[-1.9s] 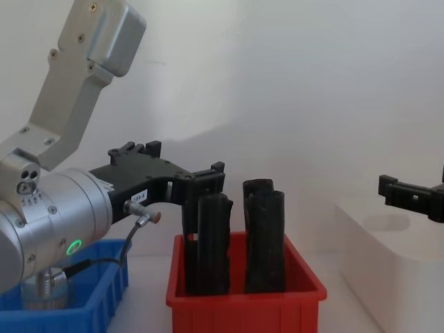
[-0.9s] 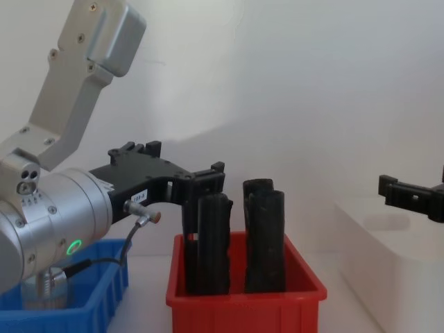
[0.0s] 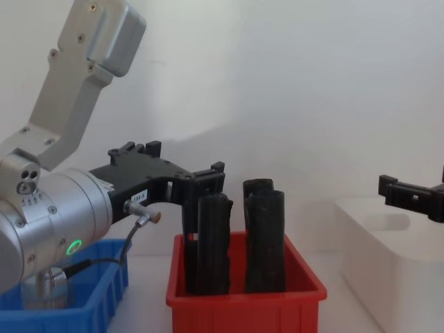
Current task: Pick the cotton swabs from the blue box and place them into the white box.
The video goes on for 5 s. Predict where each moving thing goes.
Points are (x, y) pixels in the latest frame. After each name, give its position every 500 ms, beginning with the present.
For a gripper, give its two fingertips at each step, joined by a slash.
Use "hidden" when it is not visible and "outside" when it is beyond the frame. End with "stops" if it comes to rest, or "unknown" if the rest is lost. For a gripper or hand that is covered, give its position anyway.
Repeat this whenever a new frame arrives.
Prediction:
right gripper: (385, 185)/(443, 175) (364, 182)/(427, 172) (325, 178)/(386, 171) (302, 187)/(359, 180) (281, 203)/(335, 194) (264, 218)/(313, 206) (254, 225)/(300, 213) (242, 230)/(286, 218) (233, 232)/(274, 220) (235, 231)/(263, 222) (240, 223)/(259, 217)

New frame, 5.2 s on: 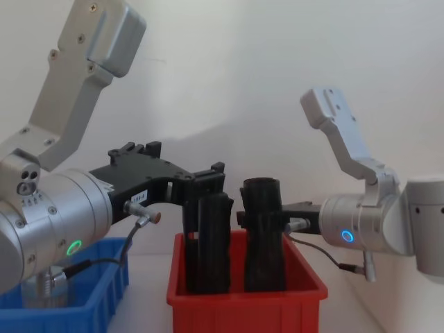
black roll of garbage bags: (264, 232) (319, 193) (374, 153) (429, 113) (428, 170) (428, 228) (422, 245) (417, 248) stops
left gripper: (219, 170)/(155, 148) (219, 170)/(155, 148) (219, 170)/(155, 148) (219, 170)/(155, 148) (219, 170)/(155, 148) (219, 170)/(155, 148) (219, 170)/(155, 148) (200, 166)/(136, 144) (143, 189)/(80, 167) (89, 223)/(27, 202) (80, 241)/(20, 221)
right gripper: (241, 219)/(259, 213) (297, 176)/(316, 173) (352, 133)/(373, 133) (407, 91)/(430, 93) (407, 111)/(437, 109) (406, 130)/(443, 126) (395, 133)/(443, 127) stops

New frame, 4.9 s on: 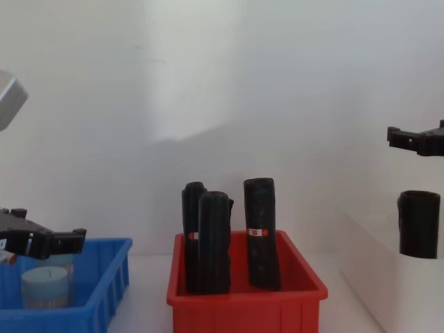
cotton swab jar with light blue lid: (46, 299) (46, 299) (46, 299) (46, 299) (46, 299) (44, 299) (43, 299) (45, 291) (65, 225) (90, 144) (136, 107)
left gripper: (80, 236)/(20, 216) (78, 261)/(18, 241) (73, 273)/(14, 255) (71, 280)/(13, 262) (72, 287)/(15, 271) (69, 289)/(20, 276) (66, 288)/(21, 277) (68, 280)/(23, 268) (86, 208)/(41, 200) (108, 122)/(64, 117) (153, 81)/(108, 77)
right gripper: (393, 135)/(443, 128) (393, 135)/(443, 128) (393, 135)/(443, 128) (393, 135)/(443, 128) (393, 135)/(443, 128) (393, 135)/(443, 128) (393, 135)/(443, 128) (393, 135)/(443, 128) (390, 135)/(442, 128) (387, 135)/(439, 128) (354, 131)/(402, 121)

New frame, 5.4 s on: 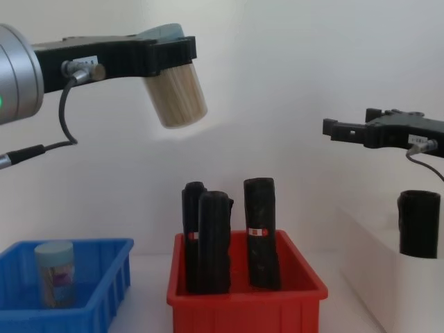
cotton swab jar with light blue lid: (173, 76) (201, 83) (219, 81) (236, 83) (245, 90) (233, 98) (227, 106) (244, 110) (257, 113) (266, 111) (267, 112)
left gripper: (189, 48)/(144, 46) (221, 54)/(174, 52) (240, 53)/(193, 51) (260, 55)/(212, 52) (268, 63)/(220, 59) (257, 72)/(207, 67) (251, 80)/(201, 75) (268, 85)/(218, 80) (282, 87)/(231, 82) (292, 86)/(241, 80) (296, 85)/(244, 79)
right gripper: (328, 127)/(372, 116) (302, 139)/(343, 125) (270, 164)/(307, 142) (250, 189)/(286, 154) (243, 185)/(281, 145) (252, 174)/(293, 135) (258, 164)/(300, 127) (248, 157)/(290, 122) (240, 154)/(284, 120) (234, 154)/(280, 122) (232, 149)/(262, 127)

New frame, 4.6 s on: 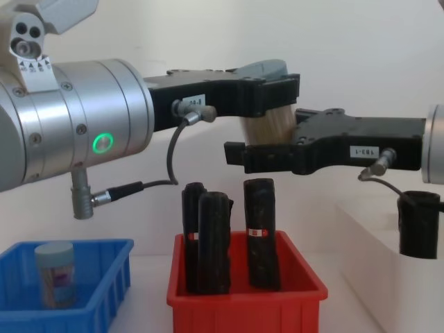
black roll of garbage bags: (418, 248) (418, 248) (418, 248) (418, 248) (418, 248) (418, 248) (418, 248) (414, 248) (406, 246) (397, 245) (388, 244)
cotton swab jar with light blue lid: (267, 111) (267, 112) (266, 112) (270, 114) (320, 112) (391, 106) (434, 102) hidden hidden (432, 173) hidden
left gripper: (293, 85)/(242, 80) (297, 85)/(244, 79) (300, 85)/(239, 78) (310, 86)/(232, 78) stops
right gripper: (232, 153)/(277, 122) (232, 148)/(258, 128) (232, 147)/(257, 128) (236, 148)/(262, 130) (287, 144)/(312, 126) (355, 131)/(386, 117) (416, 130)/(436, 119) (437, 145)/(443, 136) (420, 160)/(443, 152) (403, 175)/(443, 169) (397, 176)/(443, 169)

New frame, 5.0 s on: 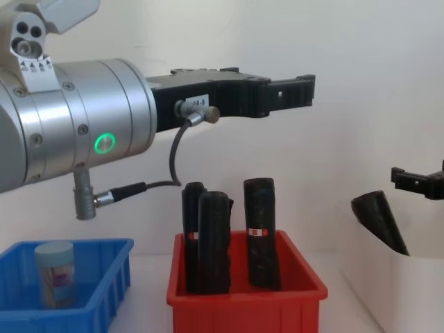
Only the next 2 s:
black roll of garbage bags: (388, 244) (383, 243) (384, 256) (385, 268) (385, 276)
right gripper: (397, 176)/(443, 169) (395, 176)/(443, 169) (386, 174)/(435, 165) (377, 172)/(427, 161) (371, 171)/(422, 158)

